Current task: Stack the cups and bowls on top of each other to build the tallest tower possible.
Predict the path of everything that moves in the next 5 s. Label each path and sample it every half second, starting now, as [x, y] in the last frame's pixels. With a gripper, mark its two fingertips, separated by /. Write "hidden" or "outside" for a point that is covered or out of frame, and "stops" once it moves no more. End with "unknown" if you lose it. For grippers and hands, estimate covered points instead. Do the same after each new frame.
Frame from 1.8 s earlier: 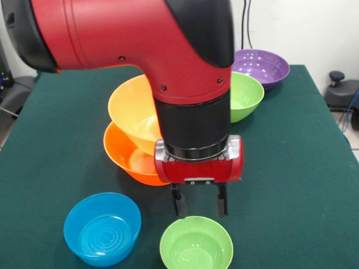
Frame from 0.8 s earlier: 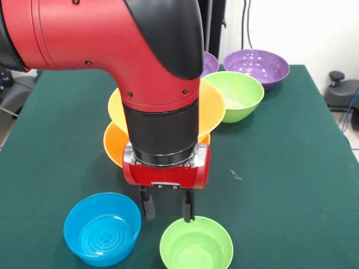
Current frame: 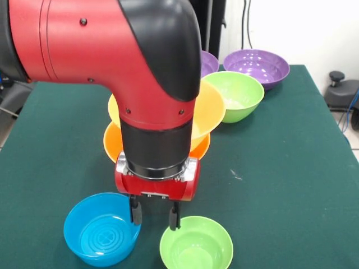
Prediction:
blue bowl: [103, 230] [103, 230] [103, 230] [103, 230] [99, 233] [92, 240] [87, 239] [81, 223] [68, 199] [69, 157] [85, 93]
gripper: [171, 229]/[143, 225] [164, 238]/[138, 234] [159, 239]/[133, 234] [152, 244]/[127, 239] [148, 258]/[123, 253] [127, 261]/[125, 260] [122, 258]/[122, 258] [123, 235]/[123, 235] [111, 209]/[111, 209] [115, 162]/[115, 162] [138, 95]/[138, 95]

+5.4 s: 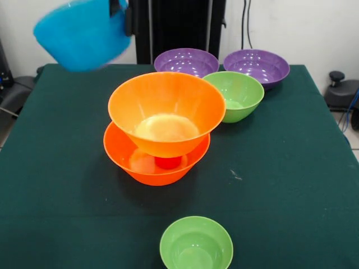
blue bowl: [83, 34] [71, 7] [81, 0] [102, 0] [114, 4] [122, 16] [129, 28] [134, 39] [142, 49] [147, 51] [149, 48]
gripper: [126, 37]/[126, 37] outside outside outside outside [160, 17]/[160, 17] [165, 31]/[165, 31] [169, 46]/[169, 46] [176, 55]/[176, 55] [180, 57]/[180, 57] [175, 54]/[175, 54]

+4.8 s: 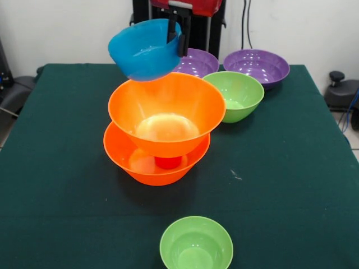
blue bowl: [145, 50] [155, 45] [178, 41] [204, 46] [218, 57] [230, 56] [239, 50] [251, 48] [261, 44] [256, 33] [240, 33]
gripper: [177, 56]/[177, 56] [182, 51]/[182, 51] [214, 47]/[214, 47] [235, 54]/[235, 54] [244, 66]/[244, 66] [258, 64]/[258, 64] [265, 58]/[265, 58] [274, 56]/[274, 56] [287, 54]/[287, 54] [280, 38]/[280, 38] [259, 38]/[259, 38]

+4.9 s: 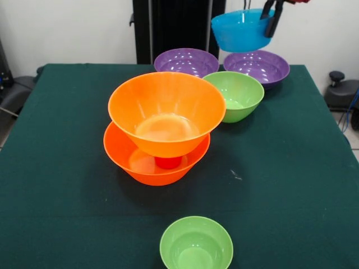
blue bowl: [243, 30] [226, 42] [221, 51] [225, 55] [225, 58] [222, 64] [222, 69] [224, 71] [222, 75] [221, 78] [224, 79]
gripper: [263, 36]/[263, 36] [245, 49]/[245, 49] [239, 60]/[239, 60] [245, 63]/[245, 63] [244, 67]/[244, 67] [237, 75]/[237, 75] [239, 78]/[239, 78] [240, 81]/[240, 81] [237, 85]/[237, 85] [236, 89]/[236, 89] [240, 90]/[240, 90]

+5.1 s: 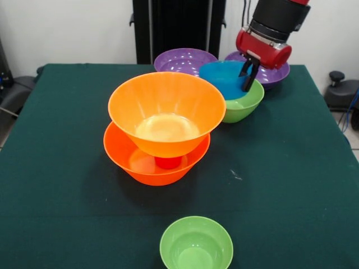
blue bowl: [225, 80] [233, 96] stops
gripper: [247, 91]/[243, 88] [253, 93]/[238, 83] [252, 94]/[238, 84] [247, 99]/[234, 89] [235, 114]/[221, 104] [239, 115]/[225, 105] [251, 116]/[237, 107] [260, 118]/[245, 109] [262, 114]/[247, 105] [263, 103]/[249, 94] [247, 106]/[235, 96]

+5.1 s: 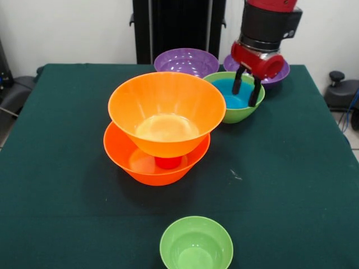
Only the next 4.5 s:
blue bowl: [233, 96] [233, 96] [233, 96] [232, 96] [232, 96] [229, 92] [229, 91] [229, 89] [239, 85] [243, 72]
green bowl: [233, 97] [233, 97] [233, 97] [232, 97] [232, 97] [228, 95] [228, 94] [228, 92] [239, 89] [243, 77]
gripper: [248, 106]/[236, 96] [240, 110]/[229, 100] [242, 113]/[231, 103] [242, 115]/[231, 105] [241, 116]/[230, 106] [236, 114]/[235, 113] [239, 113]/[238, 112] [243, 106]/[242, 105] [258, 88]/[257, 88] [262, 75]/[262, 75]

